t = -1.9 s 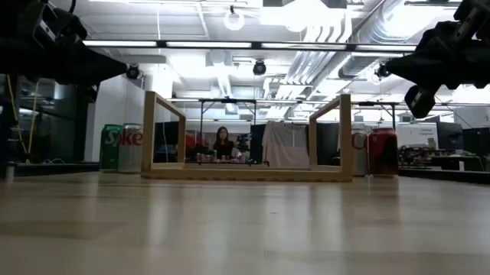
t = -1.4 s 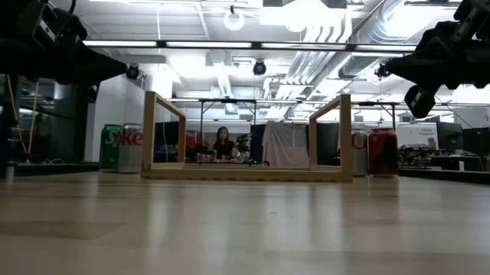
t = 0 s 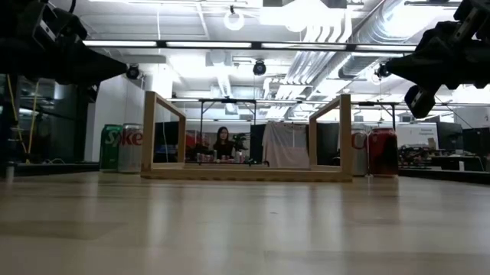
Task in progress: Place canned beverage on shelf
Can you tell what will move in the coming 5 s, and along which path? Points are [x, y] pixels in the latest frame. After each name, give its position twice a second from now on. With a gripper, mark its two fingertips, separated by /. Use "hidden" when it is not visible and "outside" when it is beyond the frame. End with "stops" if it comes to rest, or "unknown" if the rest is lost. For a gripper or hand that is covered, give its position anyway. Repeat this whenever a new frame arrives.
robot's right gripper: [386, 71]/[386, 71] [386, 71]/[386, 71] [386, 71]/[386, 71] [386, 71]/[386, 71] [374, 55]/[374, 55] [372, 13]/[372, 22] [360, 64]/[383, 69] [371, 111]/[395, 109] [364, 125]/[388, 123] [372, 133]/[395, 128] [380, 133]/[404, 127]

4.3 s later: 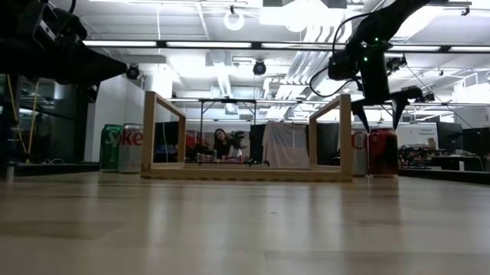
red soda can: [383, 152] [389, 152] [396, 152] [391, 152] stops
robot's right gripper: [369, 131]/[393, 128] [379, 133]/[403, 126] [378, 134]/[402, 128] [375, 146]/[399, 143] [367, 135]/[390, 133] [364, 86]/[385, 89] [369, 82]/[391, 87] [375, 89]/[406, 92] [369, 123]/[402, 128] [369, 133]/[402, 135] [368, 144]/[401, 144]

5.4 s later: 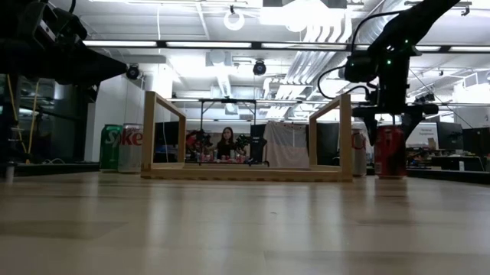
red soda can: [390, 152] [383, 109] [345, 53] [283, 66] [283, 120] [284, 132] [286, 144] [285, 147] [284, 150] stops
robot's right gripper: [374, 144]/[399, 143] [365, 97]/[387, 97] [327, 42]/[346, 48] [272, 61]/[287, 64] [271, 114]/[287, 114] [273, 136]/[291, 136] [273, 135]/[292, 134] [271, 135]/[293, 135] [271, 134]/[292, 134] [262, 106]/[282, 107] [251, 104]/[252, 104]

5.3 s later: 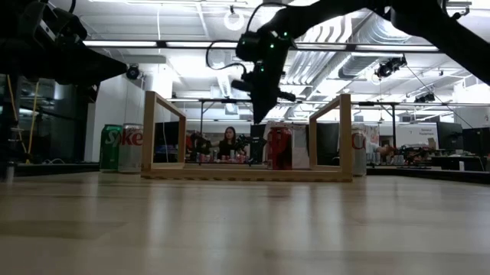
red soda can: [280, 150] [283, 150] [287, 150] [292, 150] [296, 150] [296, 150] [296, 150] [298, 150] stops
robot's right gripper: [256, 123]/[256, 123] [265, 127]/[265, 127] [275, 129]/[275, 129] [286, 129]/[286, 129] [275, 129]/[275, 129] [272, 139]/[272, 139] [279, 148]/[279, 148] [287, 146]/[287, 146] [282, 147]/[282, 147] [252, 107]/[252, 107] [265, 31]/[265, 31]

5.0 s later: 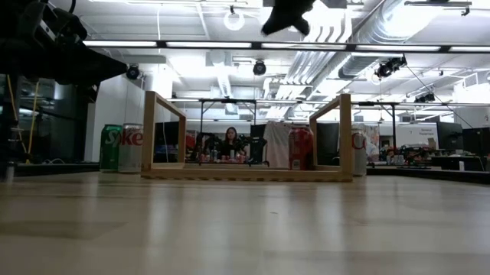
robot's left gripper: [128, 70]/[128, 70] [129, 24]/[129, 24] outside outside outside outside outside outside outside outside outside
robot's right gripper: [265, 31]/[265, 31] outside outside outside outside [318, 4]/[318, 4] stops

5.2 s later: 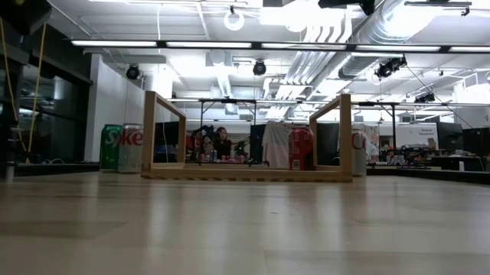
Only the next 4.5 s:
red soda can: hidden hidden hidden [83, 14] [213, 0] [230, 2] [232, 4] [233, 5] [234, 7] [276, 21]
robot's left gripper: outside outside outside outside outside outside outside outside outside [180, 13]/outside
robot's right gripper: [318, 6]/[318, 6] [318, 7]/[318, 7] [319, 7]/[319, 7] outside outside outside outside [226, 2]/[229, 20] [238, 12]/[240, 24] [281, 28]/[284, 43]

